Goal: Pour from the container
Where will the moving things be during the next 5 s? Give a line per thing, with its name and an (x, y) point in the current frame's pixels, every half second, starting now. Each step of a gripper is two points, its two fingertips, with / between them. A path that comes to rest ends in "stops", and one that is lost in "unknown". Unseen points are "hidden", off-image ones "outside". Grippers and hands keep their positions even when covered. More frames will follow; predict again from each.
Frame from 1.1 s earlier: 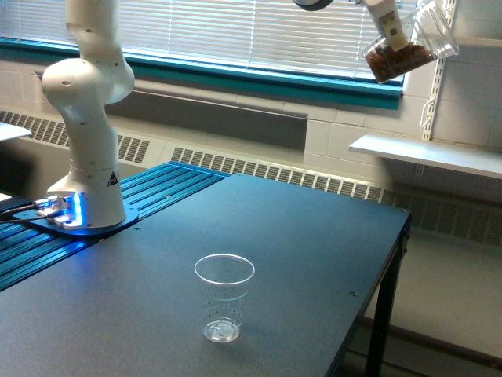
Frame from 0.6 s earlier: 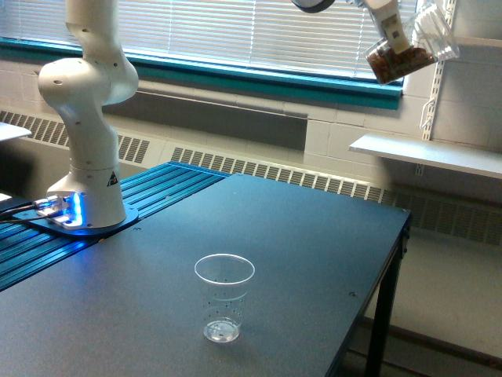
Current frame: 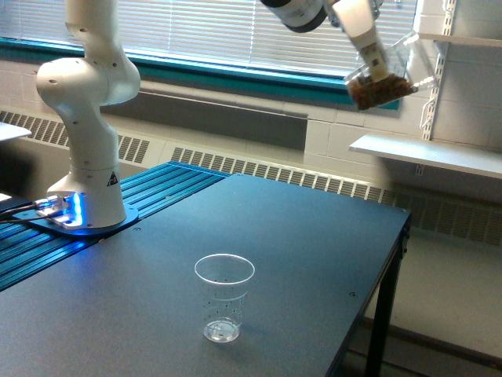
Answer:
clear plastic container: (391, 74) (349, 99) (296, 124) (247, 148) (220, 167) (194, 186) (180, 204) (179, 218) (184, 224) (188, 228) (191, 227)
brown almonds: (378, 92) (334, 119) (284, 141) (233, 163) (207, 178) (181, 194) (169, 209) (169, 222) (176, 228) (184, 234) (187, 236)
gripper: (376, 81)/(377, 82) (338, 105)/(340, 106) (288, 129)/(291, 130) (241, 151)/(244, 152) (212, 168)/(215, 169) (189, 184)/(192, 185) (175, 198)/(178, 199) (173, 212)/(176, 213) (180, 216)/(183, 217) (184, 219)/(187, 220) (185, 219)/(188, 220)

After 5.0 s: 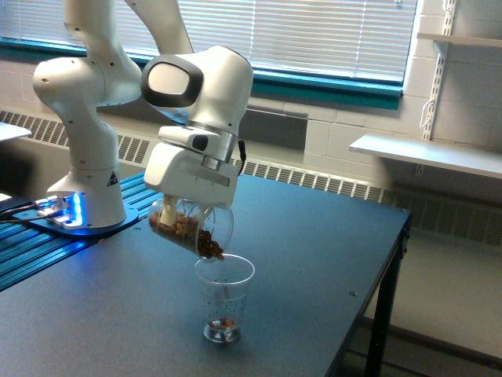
brown almonds: (187, 236) (195, 248) (200, 259) (202, 270) (204, 277) (206, 284) (210, 290) (214, 298) (217, 306) (221, 314) (223, 317)

